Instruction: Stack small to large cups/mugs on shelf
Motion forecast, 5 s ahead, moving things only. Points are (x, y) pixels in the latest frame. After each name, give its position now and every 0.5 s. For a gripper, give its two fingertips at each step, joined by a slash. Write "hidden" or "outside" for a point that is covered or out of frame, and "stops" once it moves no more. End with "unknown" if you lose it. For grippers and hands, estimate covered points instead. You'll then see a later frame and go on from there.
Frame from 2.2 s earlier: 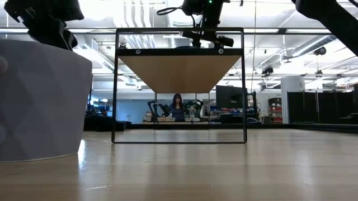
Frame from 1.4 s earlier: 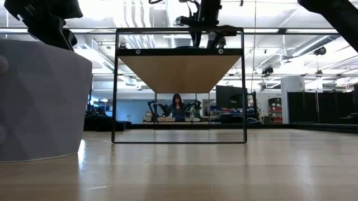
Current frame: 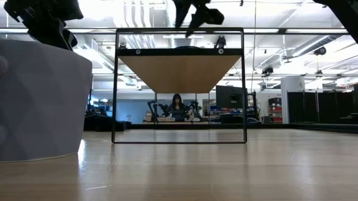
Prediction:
large grey faceted mug: (35, 100) (35, 100) (35, 100) (35, 100) (35, 100) (35, 100) (35, 99) (35, 99) (31, 99) (22, 68) (85, 32)
robot's left gripper: (76, 62)/(73, 59) (76, 62)/(73, 59) (71, 57)/(67, 51) (56, 59)/(51, 51) (57, 59)/(55, 50) (58, 76)/(57, 69) (50, 63)/(48, 54) (46, 67)/(43, 57) (43, 90)/(38, 83) (43, 82)/(43, 82) outside
robot's right gripper: (178, 31)/(186, 36) outside outside outside outside outside outside outside outside outside outside

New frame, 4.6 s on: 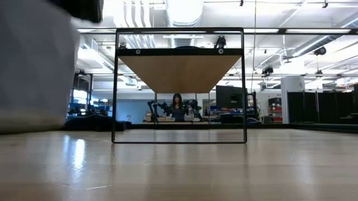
large grey faceted mug: (20, 60) (101, 25) (155, 10) (167, 23) (180, 35) (181, 42) (184, 38) (185, 35) (180, 27) stops
robot's left gripper: (45, 66)/(45, 65) outside (155, 30)/(155, 30) (169, 46)/(169, 46) (173, 47)/(173, 46) (171, 49)/(174, 47) (172, 47)/(174, 44) (169, 44)/(172, 40) (165, 29)/(165, 27) (166, 26)/(167, 25) outside

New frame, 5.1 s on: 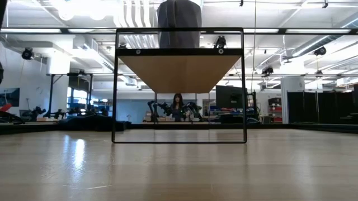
blue cup: hidden hidden hidden hidden hidden hidden hidden hidden hidden (200, 47) (233, 33)
robot's left gripper: outside (144, 5)/outside outside (127, 8)/(125, 2) (133, 21)/(133, 16) (134, 26)/(134, 21) (134, 26)/(134, 21) (134, 27)/(134, 22) (133, 27)/(134, 22) (134, 27)/(134, 23) (134, 30)/(134, 26)
robot's right gripper: outside outside (209, 8)/(220, 13) (197, 45)/(208, 48) (196, 62)/(206, 64) (191, 63)/(201, 66) (190, 58)/(199, 61) (185, 67)/(194, 70) (189, 69)/(192, 70) (201, 54)/(201, 55) (223, 20)/(223, 20)

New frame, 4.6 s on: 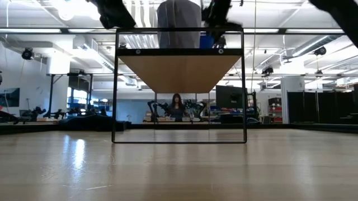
blue cup: (200, 47) (241, 30) (282, 13) (317, 9) (328, 54) (339, 96) stops
robot's left gripper: (133, 28)/(133, 24) (134, 31)/(134, 27) (134, 31)/(133, 27) (134, 30)/(134, 26) (135, 29)/(134, 25) (135, 28)/(134, 24) (135, 29)/(135, 24) (138, 32)/(138, 27) stops
robot's right gripper: (208, 48)/(208, 48) (222, 14)/(222, 14) outside outside (357, 70)/outside (343, 64)/outside outside/(271, 2) (216, 34)/(225, 38) (198, 57)/(206, 60) (195, 62)/(201, 64) (195, 64)/(195, 64)

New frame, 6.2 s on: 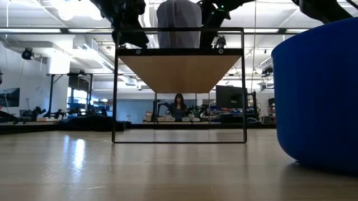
blue cup: (339, 96) (339, 96) (339, 96) (339, 96) (339, 96) (339, 96) (339, 96) (340, 96) (329, 59) (309, 4) hidden
robot's left gripper: (145, 45)/(146, 41) (144, 41)/(146, 37) (144, 42)/(146, 37) (145, 41)/(146, 37) (142, 29)/(141, 23) (137, 28)/(135, 21) stops
robot's right gripper: (190, 67)/(190, 68) (187, 68)/(187, 68) (189, 59)/(192, 61) (219, 36)/(223, 39) outside/(270, 1) (314, 7)/(334, 15) (340, 48)/outside (345, 72)/outside outside outside outside

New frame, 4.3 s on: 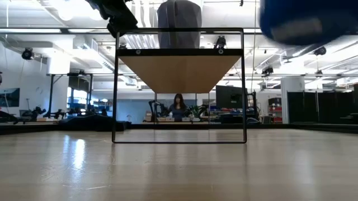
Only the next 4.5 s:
blue cup: (309, 4) hidden hidden (189, 40) (187, 48) (185, 50) hidden hidden hidden hidden
robot's left gripper: (137, 30)/(135, 23) (139, 29)/(137, 22) (139, 30)/(137, 24) (135, 38)/(134, 33) (137, 43)/(137, 38) (137, 44)/(138, 39) (137, 44)/(138, 39) (138, 44)/(138, 39) (141, 40)/(141, 35) (139, 41)/(138, 36)
robot's right gripper: outside outside (204, 8)/(204, 8) (190, 42)/(190, 42) (194, 47)/(194, 47) (192, 53)/(192, 53) (187, 51)/(190, 53) (193, 17)/(196, 19) (207, 6)/(211, 8) (215, 10)/(219, 12)

